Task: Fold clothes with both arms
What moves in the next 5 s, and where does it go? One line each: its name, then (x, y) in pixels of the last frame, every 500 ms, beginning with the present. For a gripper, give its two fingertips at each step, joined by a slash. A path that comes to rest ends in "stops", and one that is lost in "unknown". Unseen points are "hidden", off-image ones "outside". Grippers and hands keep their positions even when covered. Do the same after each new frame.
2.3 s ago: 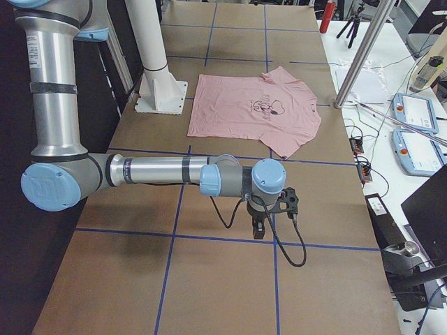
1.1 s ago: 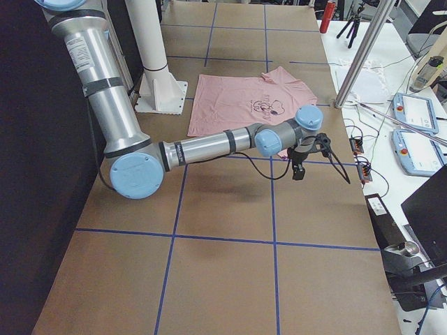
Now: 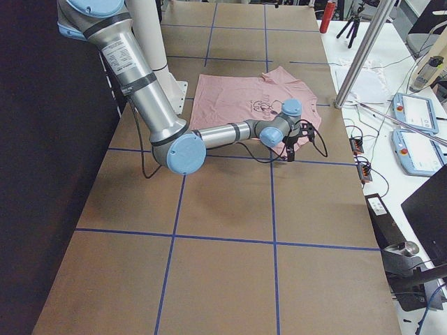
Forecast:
robot's left gripper: (281, 2)/(277, 8) (281, 2)/(277, 8) (280, 3)/(276, 9) (280, 4)/(276, 9) (280, 4)/(275, 9) (280, 4)/(275, 9) (279, 4)/(275, 10) (281, 5)/(277, 10) (284, 23)/(282, 29) (282, 49)/(283, 56) (280, 62)/(282, 69)
robot's right gripper: (287, 146)/(290, 161) (285, 150)/(287, 163) (284, 154)/(286, 162) (286, 154)/(286, 155) (289, 137)/(289, 138) (288, 116)/(288, 116) (289, 111)/(289, 111) (286, 104)/(288, 110) (281, 98)/(282, 111) (281, 113)/(280, 126) (279, 120)/(280, 134)

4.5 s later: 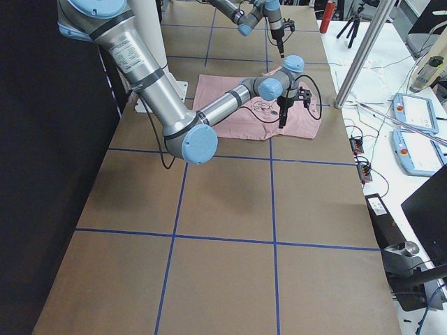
robot's left gripper: (281, 50)/(283, 57) (280, 62)/(282, 69) (280, 65)/(281, 71) (280, 69)/(281, 71) (280, 71)/(280, 71) (283, 81)/(283, 81) (284, 89)/(284, 89) (282, 86)/(285, 90) (267, 73)/(269, 79) (252, 58)/(252, 64) (248, 55)/(249, 61)
robot's right gripper: (281, 114)/(280, 127) (279, 120)/(280, 134) (279, 120)/(279, 133) (279, 119)/(279, 133) (279, 119)/(279, 133) (279, 119)/(279, 133) (278, 118)/(278, 132) (277, 118)/(277, 132) (257, 119)/(255, 134) (224, 120)/(219, 134) (201, 122)/(197, 135)

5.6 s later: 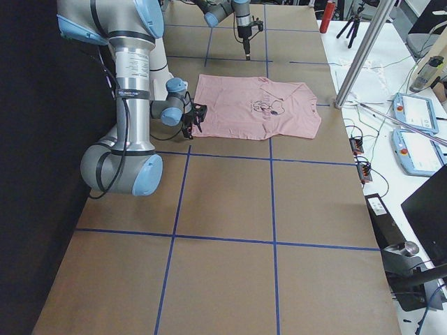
robot's left gripper: (248, 55)/(249, 61) (248, 55)/(249, 61) (248, 55)/(249, 61) (248, 55)/(248, 61) (242, 58)/(243, 64) (214, 63)/(217, 70) (198, 70)/(202, 78) (200, 74)/(204, 82) (201, 73)/(205, 81) (201, 73)/(205, 81) (202, 77)/(204, 80)
robot's right gripper: (196, 126)/(192, 139) (194, 128)/(190, 140) (192, 130)/(189, 138) (193, 132)/(193, 133) (196, 131)/(196, 132) (197, 130)/(197, 130) stops

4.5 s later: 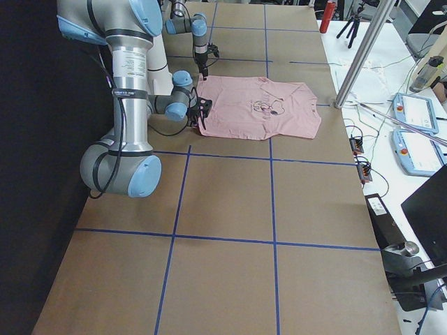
pink t-shirt: (256, 108) (256, 108) (256, 107) (251, 105) (242, 103) (235, 101) (245, 102) (255, 104) (260, 105) stops
robot's left gripper: (201, 73)/(205, 81) (202, 77)/(204, 80) (203, 78)/(203, 78) (202, 70)/(202, 70) (196, 58)/(196, 58) (190, 52)/(190, 52) (217, 51)/(217, 51) (251, 58)/(251, 58) (270, 65)/(270, 65) (278, 68)/(278, 68) (281, 70)/(281, 70)
robot's right gripper: (197, 126)/(197, 127) (197, 126)/(197, 127) (197, 126)/(197, 126) (194, 122)/(194, 122) (180, 113)/(180, 114) (180, 107)/(180, 107) (218, 109)/(218, 110) (262, 115)/(262, 115) (281, 124)/(282, 124) (285, 125)/(285, 125) (288, 125)/(288, 126)

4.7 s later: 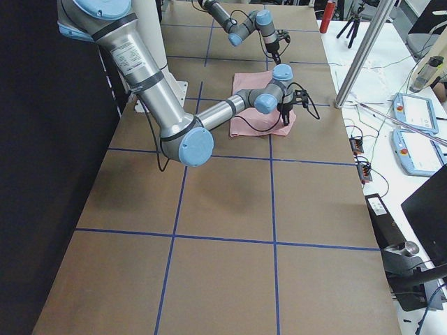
pink t-shirt: (262, 105) (262, 105) (262, 105) (262, 106) (262, 106) (262, 106) (262, 106) (262, 106) (262, 106) (246, 113) (230, 120)
robot's left gripper: (280, 69)/(280, 69) (281, 70)/(281, 70) (280, 71)/(280, 71) (279, 70)/(281, 73) (278, 65)/(282, 72) (276, 65)/(280, 71) (274, 66)/(278, 72) (273, 66)/(277, 72) (273, 67)/(277, 72) (272, 67)/(276, 73) (269, 68)/(273, 74)
robot's right gripper: (286, 125)/(286, 125) (289, 125)/(289, 126) (290, 124)/(290, 124) (288, 124)/(289, 127) (280, 116)/(282, 129) (251, 122)/(248, 136) (241, 124)/(236, 137) (239, 128)/(235, 138) (235, 133)/(235, 133) (219, 134)/(219, 134) (184, 133)/(184, 133)

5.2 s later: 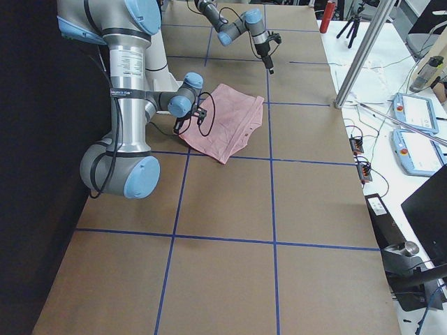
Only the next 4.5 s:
pink t-shirt: (223, 123) (221, 124) (219, 125) (219, 125) (219, 125) (219, 125) (222, 123) (231, 115) (241, 110) (253, 106)
robot's left gripper: (268, 69)/(272, 74) (251, 70)/(256, 75) (223, 76)/(229, 84) (217, 81)/(223, 89) (217, 82)/(223, 90) (220, 86)/(221, 88) (225, 86)/(226, 86) (246, 78)/(246, 78) (273, 78)/(273, 78) (290, 82)/(290, 82)
robot's right gripper: (176, 132)/(176, 133) (190, 120)/(184, 128) (214, 109)/(206, 121) (220, 107)/(211, 120) (220, 107)/(212, 119) (220, 107)/(212, 119) (221, 107)/(213, 119) (223, 107)/(215, 120) (227, 108)/(219, 120) (228, 104)/(221, 117)

